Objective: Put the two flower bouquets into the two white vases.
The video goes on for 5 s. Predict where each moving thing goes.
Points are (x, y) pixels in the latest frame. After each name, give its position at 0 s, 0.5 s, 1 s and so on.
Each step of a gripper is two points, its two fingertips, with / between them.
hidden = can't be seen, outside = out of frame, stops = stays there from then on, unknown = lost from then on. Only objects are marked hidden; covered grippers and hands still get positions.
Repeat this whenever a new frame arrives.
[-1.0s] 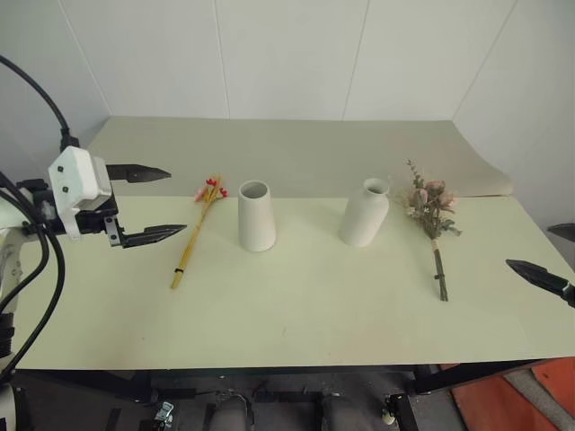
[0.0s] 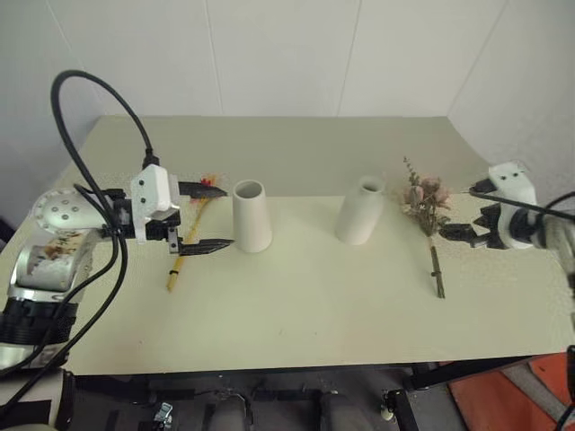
pink rose bouquet with greenery: (429, 215) (424, 213) (424, 180) (452, 59) (428, 42) (405, 71) (398, 102) (396, 111) (395, 121) stops
yellow wheat bouquet with red flowers: (194, 224) (190, 225) (190, 225) (190, 225) (190, 225) (190, 225) (194, 224) (196, 223) (198, 223) (199, 173) (199, 90)
left gripper: (228, 194)/(234, 241) (228, 216)/(237, 262) (227, 217)/(236, 261) (231, 204)/(240, 251) (229, 204)/(238, 250) (222, 202)/(231, 248) (209, 193)/(224, 230) (201, 204)/(216, 229) (194, 216)/(207, 227) (200, 177)/(207, 180) (205, 103)/(211, 103)
right gripper: (467, 190)/(438, 231) (433, 200)/(423, 240) (431, 186)/(429, 215) (439, 120)/(428, 120) (414, 95)/(401, 93) (398, 123)/(375, 120) (395, 154)/(364, 158) (391, 186)/(360, 197) (386, 218)/(356, 236) (392, 226)/(361, 244) (404, 221)/(369, 240)

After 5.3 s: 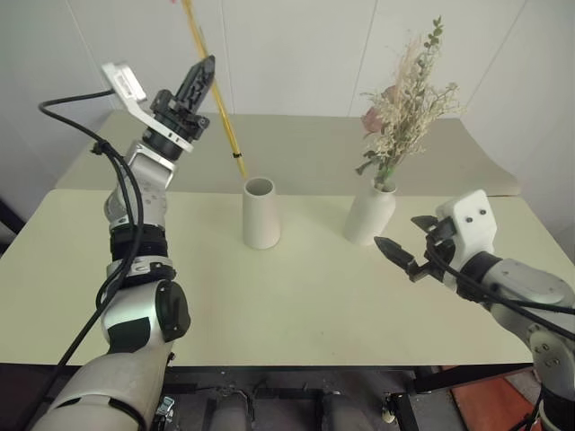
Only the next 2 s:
yellow wheat bouquet with red flowers: (199, 40) (232, 65) (236, 114) (229, 134) (226, 140)
left gripper: (208, 59)/(214, 57) (238, 79)/(245, 76) (252, 111)/(263, 107) (203, 142)/(221, 157) (152, 157)/(174, 189)
right gripper: (411, 218)/(374, 237) (425, 219)/(386, 238) (414, 223)/(378, 248) (415, 225)/(381, 253) (427, 224)/(393, 255)

